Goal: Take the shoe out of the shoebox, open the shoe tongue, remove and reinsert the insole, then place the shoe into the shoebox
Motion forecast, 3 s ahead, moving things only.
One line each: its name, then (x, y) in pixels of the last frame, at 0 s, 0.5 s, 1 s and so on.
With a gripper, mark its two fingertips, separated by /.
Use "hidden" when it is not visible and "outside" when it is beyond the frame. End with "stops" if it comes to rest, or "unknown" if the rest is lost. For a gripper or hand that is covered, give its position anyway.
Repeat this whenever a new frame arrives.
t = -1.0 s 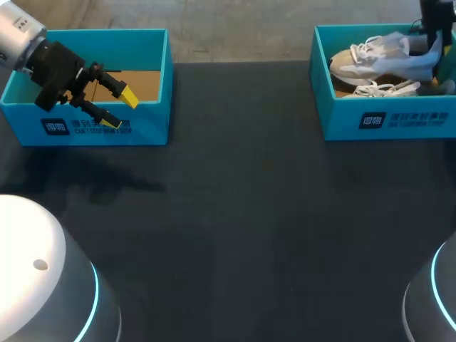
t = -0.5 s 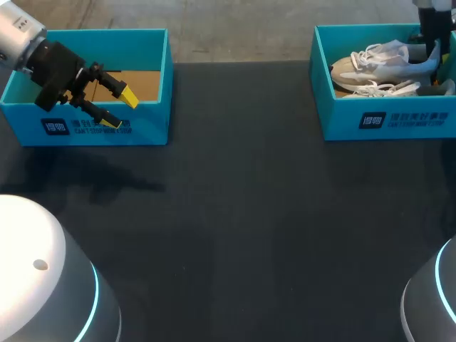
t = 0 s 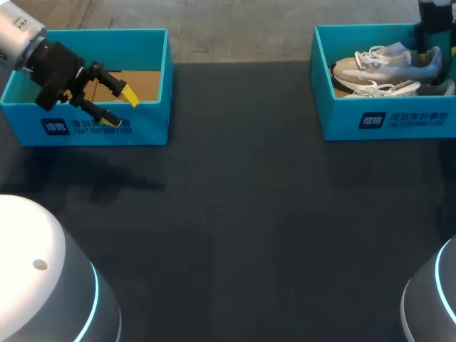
robot's left gripper: (135, 103)/(119, 122) (132, 92)/(116, 122) (141, 62)/(120, 97) (134, 48)/(123, 83) (125, 46)/(128, 78) (123, 52)/(128, 83) (112, 48)/(128, 66)
robot's right gripper: (428, 59)/(451, 55) (419, 55)/(452, 48) (417, 59)/(451, 53) (419, 50)/(454, 44) (409, 50)/(444, 44) (410, 56)/(447, 49) (411, 61)/(448, 52)

